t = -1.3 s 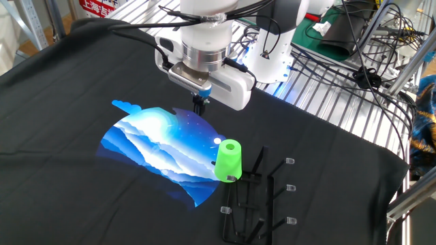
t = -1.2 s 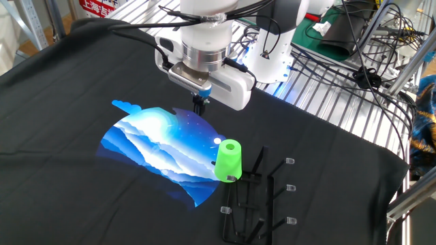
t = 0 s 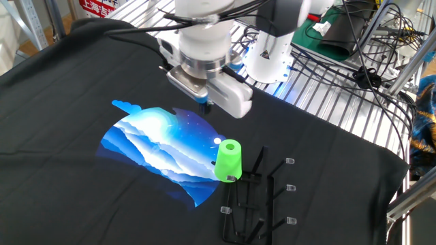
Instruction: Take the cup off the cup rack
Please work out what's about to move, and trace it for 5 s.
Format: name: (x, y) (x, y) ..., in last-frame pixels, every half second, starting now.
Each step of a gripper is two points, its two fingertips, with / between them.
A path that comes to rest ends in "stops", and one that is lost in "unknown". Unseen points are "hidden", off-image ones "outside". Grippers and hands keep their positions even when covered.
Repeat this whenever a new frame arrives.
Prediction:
gripper: (205, 111)/(205, 111) (220, 115)/(220, 115) (226, 116)/(226, 116) (231, 117)/(231, 117) (231, 117)/(231, 117) (233, 119)/(233, 119) (236, 133)/(236, 133) (236, 133)/(236, 133) (236, 133)/(236, 133) (236, 133)/(236, 133) (221, 137)/(243, 160)

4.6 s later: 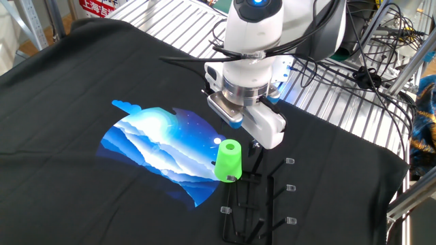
green cup: (228, 161) (228, 161) (228, 161) (228, 161) (228, 161) (228, 161) (228, 161) (228, 161) (229, 157) (231, 145) (224, 144)
gripper: (236, 133)/(236, 133) (221, 137)/(243, 160) (215, 141)/(236, 162) (218, 139)/(240, 161) (219, 143)/(240, 164) (219, 143)/(240, 164) (219, 143)/(240, 164) (219, 143)/(240, 164) (223, 144)/(237, 158) (226, 131)/(240, 145) (224, 124)/(238, 140)

